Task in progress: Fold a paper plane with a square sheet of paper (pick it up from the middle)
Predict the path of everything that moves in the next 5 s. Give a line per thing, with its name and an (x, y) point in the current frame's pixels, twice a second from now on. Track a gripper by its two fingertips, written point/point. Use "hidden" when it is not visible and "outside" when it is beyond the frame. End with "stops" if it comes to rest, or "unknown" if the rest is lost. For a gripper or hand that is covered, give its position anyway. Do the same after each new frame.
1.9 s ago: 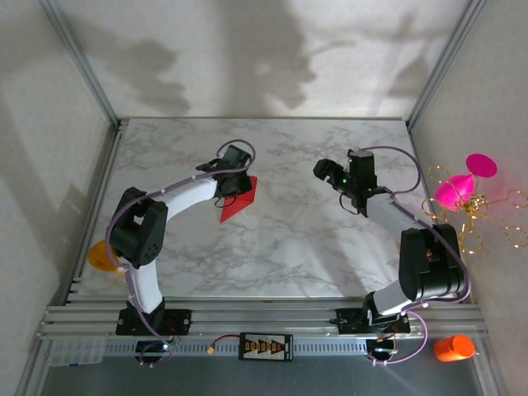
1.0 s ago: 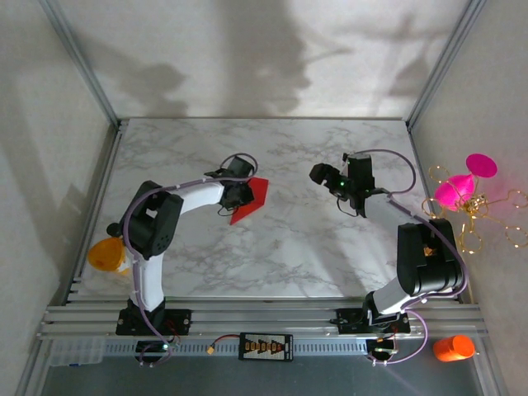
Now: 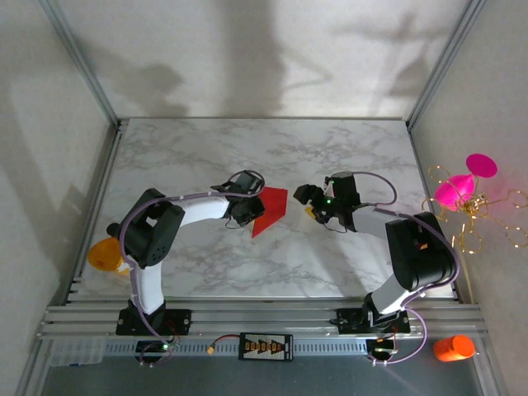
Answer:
red folded paper: (270, 205) (271, 205) (271, 205) (271, 205) (271, 205) (273, 204) (282, 198) (292, 193) stops
robot's left gripper: (257, 214)/(259, 213) (259, 212)/(260, 212) (259, 212)/(260, 212) (259, 212)/(260, 212) (259, 212)/(260, 211) (258, 212)/(259, 212) (260, 184)/(271, 181) (269, 195)/(284, 203) (278, 201)/(289, 213) (278, 203)/(285, 212) (280, 206)/(283, 209)
robot's right gripper: (294, 196)/(305, 209) (287, 202)/(296, 212) (280, 210)/(287, 217) (277, 210)/(283, 216) (274, 208)/(279, 212) (276, 211)/(277, 212) (288, 200)/(289, 200) (295, 199)/(296, 199) (295, 201)/(295, 201) stops

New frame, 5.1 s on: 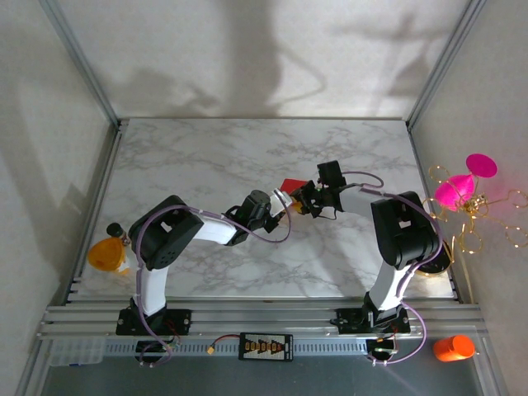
red folded paper: (291, 194) (291, 197) (290, 198) (290, 198) (288, 197) (285, 196) (283, 196) stops
robot's right gripper: (290, 200)/(293, 206) (289, 196)/(295, 208) (292, 195)/(299, 208) (298, 187)/(307, 203) (300, 190)/(310, 205) (294, 191)/(300, 200) (285, 198)/(288, 201) (279, 197)/(282, 199) (278, 197)/(280, 199) (280, 194)/(282, 196) (279, 193)/(281, 194)

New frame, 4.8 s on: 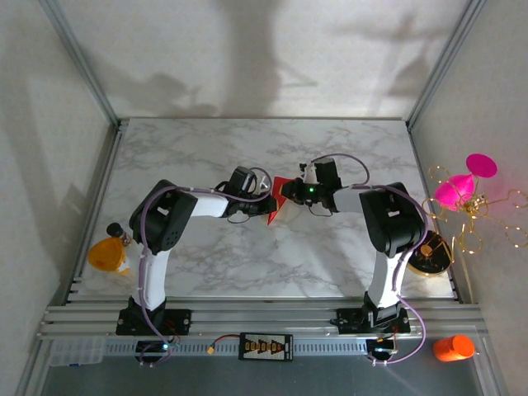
robot's left gripper: (277, 209)/(277, 209) (277, 209)/(278, 209) (277, 209)/(278, 209) (277, 209)/(279, 208) (273, 213)/(276, 211) (271, 216)/(273, 215) (264, 212)/(268, 210) (277, 207)/(281, 205) (279, 210)/(283, 208) (279, 213)/(282, 212) (278, 216)/(282, 214)

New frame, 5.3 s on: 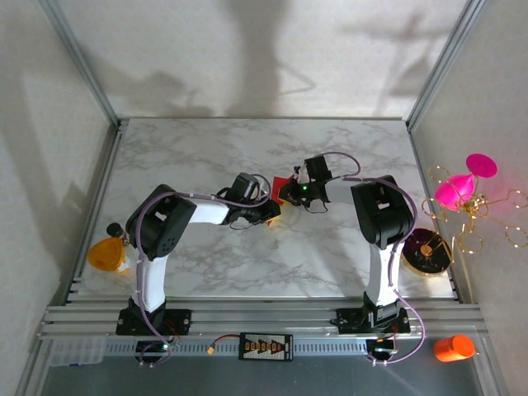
robot's left gripper: (278, 216)/(281, 214) (279, 213)/(282, 211) (278, 211)/(280, 210) (277, 214)/(278, 214) (273, 220)/(274, 219) (271, 226)/(272, 226) (275, 212)/(276, 212) stops
robot's right gripper: (279, 198)/(280, 199) (279, 199)/(281, 200) (279, 199)/(281, 200) (279, 199)/(281, 200) (279, 199)/(281, 200) (279, 199)/(281, 200) (279, 199)/(281, 200) (279, 199)/(280, 200) (279, 198)/(281, 199) (278, 199)/(279, 200) (284, 189)/(285, 189)

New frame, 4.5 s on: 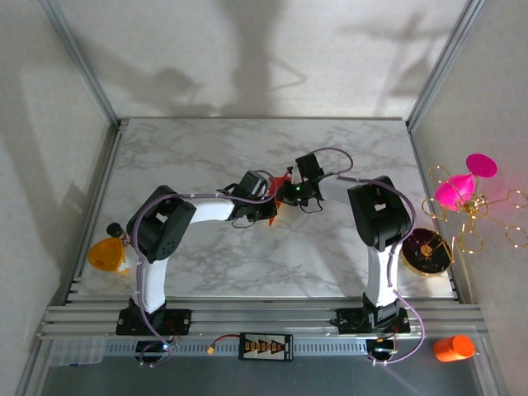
red folded paper: (277, 195) (277, 195) (275, 200) (274, 210) stops
robot's left gripper: (275, 212)/(275, 212) (275, 213)/(275, 213) (274, 213)/(274, 213) (274, 212)/(274, 212) (274, 213)/(275, 213) (274, 213)/(274, 213) (275, 212)/(275, 212) (274, 212)/(275, 212) (274, 213)/(275, 213) (275, 212)/(275, 212) (249, 186)/(263, 181)
robot's right gripper: (278, 200)/(279, 200) (284, 189)/(285, 189) (284, 195)/(285, 196) (281, 195)/(282, 195) (276, 196)/(277, 196) (280, 194)/(281, 195) (291, 188)/(292, 189) (287, 192)/(288, 192) (282, 201)/(283, 201) (303, 184)/(304, 184) (294, 190)/(305, 194)

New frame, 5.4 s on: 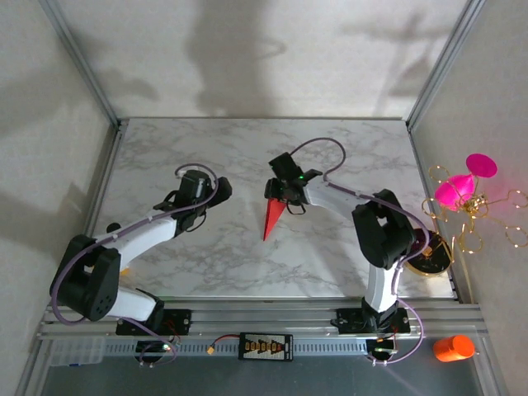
red folded paper: (276, 210) (275, 211) (274, 210) (272, 207) (253, 200) (248, 200) (258, 203) (263, 203) stops
robot's left gripper: (200, 196)/(224, 185) (190, 200)/(214, 187) (191, 202)/(215, 190) (185, 200)/(208, 186) (176, 204)/(193, 186) (185, 208)/(199, 192) (214, 213)/(226, 201) (240, 211)/(246, 206) (252, 209)/(258, 203) (255, 206)/(260, 202) (253, 204)/(256, 202)
robot's right gripper: (272, 193)/(288, 196) (267, 204)/(280, 206) (274, 204)/(285, 206) (279, 203)/(280, 203) (241, 171)/(242, 171) (257, 195)/(258, 195) (264, 198)/(267, 199) (271, 199)/(271, 200) stops

